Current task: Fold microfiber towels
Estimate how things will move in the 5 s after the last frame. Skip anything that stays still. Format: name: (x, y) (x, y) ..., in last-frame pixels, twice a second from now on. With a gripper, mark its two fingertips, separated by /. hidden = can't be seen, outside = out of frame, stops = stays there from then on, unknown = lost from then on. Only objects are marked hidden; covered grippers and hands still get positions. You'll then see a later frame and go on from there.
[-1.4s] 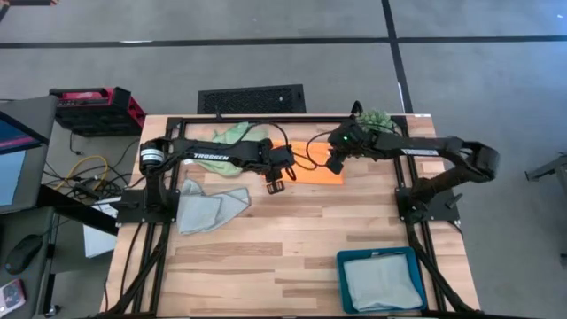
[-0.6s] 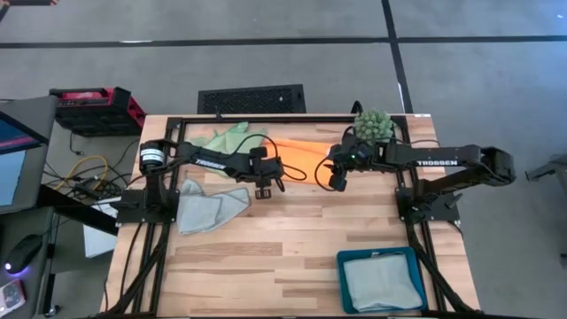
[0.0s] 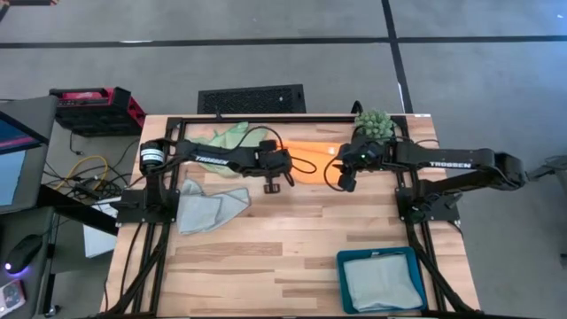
orange microfiber towel: (315, 162) (324, 163) (334, 164) (338, 165) stops
robot's left gripper: (278, 167)/(278, 167) (306, 158)/(306, 158) (318, 155)/(318, 155) (338, 155)/(338, 155) (341, 158)/(341, 158) (341, 161)/(341, 161) (341, 158)/(340, 163) (336, 148)/(336, 156) (317, 148)/(316, 157) (307, 150)/(307, 159) (307, 151)/(306, 159)
robot's right gripper: (333, 166)/(335, 159) (338, 167)/(340, 159) (343, 166)/(345, 159) (346, 167)/(348, 160) (350, 169)/(353, 162) stops

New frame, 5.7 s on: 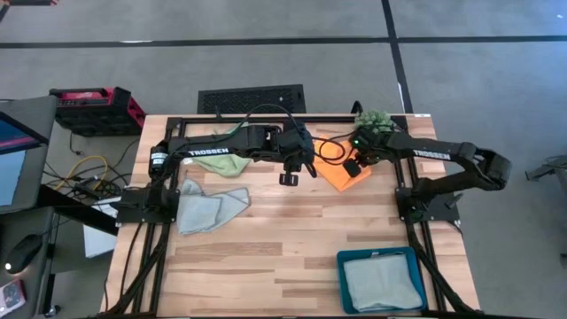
orange microfiber towel: (342, 163) (356, 162) (363, 162) (364, 163) (364, 163) (364, 163) (364, 163) (363, 164) (363, 168) (363, 182) (368, 212)
robot's left gripper: (304, 152)/(303, 160) (304, 152)/(303, 160) (304, 152)/(303, 161) (302, 153)/(302, 161) (301, 153)/(300, 162) (299, 154)/(298, 162) (298, 154)/(297, 163) (297, 155)/(297, 163) (297, 155)/(296, 163) (296, 162)/(296, 170) (297, 184)/(297, 193)
robot's right gripper: (358, 159)/(358, 159) (378, 155)/(378, 155) (388, 153)/(388, 153) (383, 158)/(387, 156) (381, 158)/(390, 153) (361, 177)/(368, 170) (361, 182)/(367, 175) (359, 185)/(364, 177) (361, 181)/(362, 181) (370, 193)/(370, 192) (379, 220)/(379, 219)

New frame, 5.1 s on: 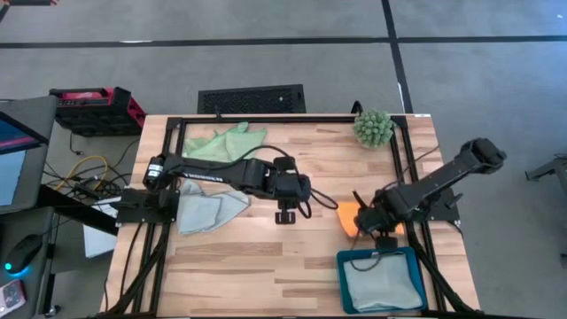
orange microfiber towel: (369, 219) (376, 244) (377, 267) (374, 272) stops
robot's left gripper: (297, 187)/(297, 196) (297, 196)/(297, 205) (297, 201)/(297, 211) (305, 231)/(302, 240) (305, 232)/(302, 241) (305, 232)/(302, 241) (302, 232)/(299, 241) (293, 236)/(290, 246) (291, 240)/(288, 250) (277, 230)/(276, 240) (255, 219)/(257, 228)
robot's right gripper: (382, 227)/(382, 226) (387, 256)/(387, 256) (392, 285)/(392, 284) (392, 294)/(392, 293) (391, 295)/(390, 291) (391, 298)/(387, 287) (370, 282)/(367, 270) (363, 282)/(361, 271) (351, 270)/(349, 259) (350, 273)/(347, 262) (344, 257)/(342, 246)

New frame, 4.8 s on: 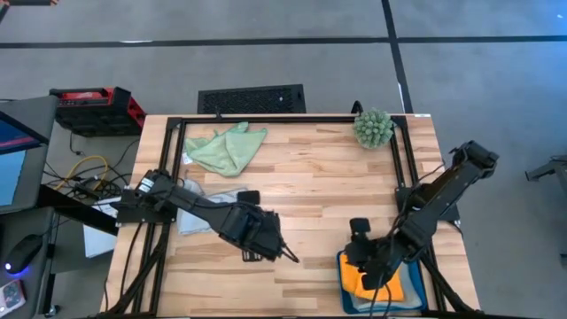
gray microfiber towel: (208, 208) (208, 208) (208, 208) (208, 208) (208, 208) (208, 208) (208, 207) (211, 206) (215, 205) (224, 208) (229, 211)
robot's left gripper: (258, 218)/(259, 227) (255, 220)/(257, 230) (227, 212)/(232, 219) (220, 209)/(226, 214) (213, 213)/(219, 217) (212, 213)/(218, 217) (213, 215)/(213, 216) (229, 205)/(229, 205) (241, 206)/(241, 206) (246, 218)/(246, 218) (248, 216)/(248, 216)
robot's right gripper: (347, 262)/(344, 251) (340, 251)/(338, 239) (334, 245)/(333, 234) (325, 237)/(326, 225) (319, 227)/(320, 216) (319, 226)/(320, 215) (320, 227)/(321, 216) (316, 228)/(316, 217) (288, 227)/(287, 216) (266, 217)/(267, 206) (264, 220)/(263, 209)

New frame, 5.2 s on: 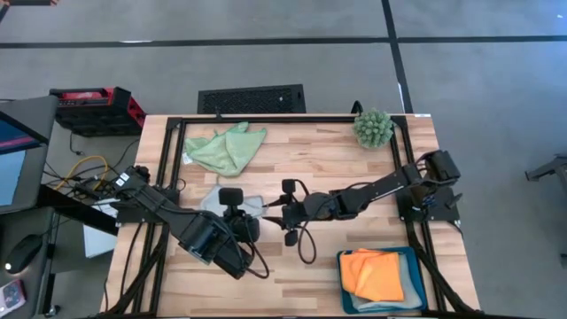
gray microfiber towel: (229, 211) (244, 219) (256, 223) (258, 223) (260, 224) (261, 224) (261, 224) (262, 224) (264, 224) (272, 208) (283, 182)
robot's left gripper: (250, 214)/(250, 214) (253, 213)/(253, 213) (255, 208)/(255, 208) (256, 204)/(256, 204) (257, 206)/(257, 206) (257, 207)/(257, 207) (258, 204)/(258, 204) (266, 204)/(266, 204) (266, 203)/(266, 203) (258, 196)/(258, 196) (258, 187)/(258, 187)
robot's right gripper: (263, 218)/(262, 207) (264, 217)/(263, 206) (272, 234)/(270, 225) (276, 238)/(274, 230) (270, 227)/(269, 219) (267, 224)/(266, 216) (267, 225)/(265, 217) (267, 225)/(266, 217) (270, 221)/(270, 218) (287, 223)/(287, 222) (315, 195)/(315, 195)

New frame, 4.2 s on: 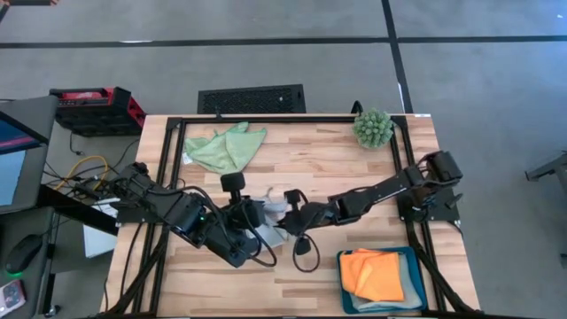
gray microfiber towel: (265, 224) (276, 198) (287, 172) (299, 145) (296, 162) (293, 178) (292, 189) (291, 197) (290, 201) stops
robot's left gripper: (264, 202)/(264, 202) (258, 198)/(258, 198) (261, 169)/(261, 169) (254, 107)/(255, 107) (258, 127)/(258, 127) (253, 171)/(253, 171) (256, 212)/(256, 212) (253, 224)/(253, 224) (251, 229)/(252, 229) (251, 225)/(254, 231) (256, 232)/(257, 239)
robot's right gripper: (274, 227)/(274, 226) (299, 211)/(299, 211) (320, 179)/(321, 179) (332, 127)/(332, 127) (331, 143)/(332, 143) (322, 189)/(322, 189) (320, 224)/(320, 224) (316, 235)/(316, 234) (316, 239)/(315, 235) (315, 242)/(314, 231) (313, 239)/(313, 226)

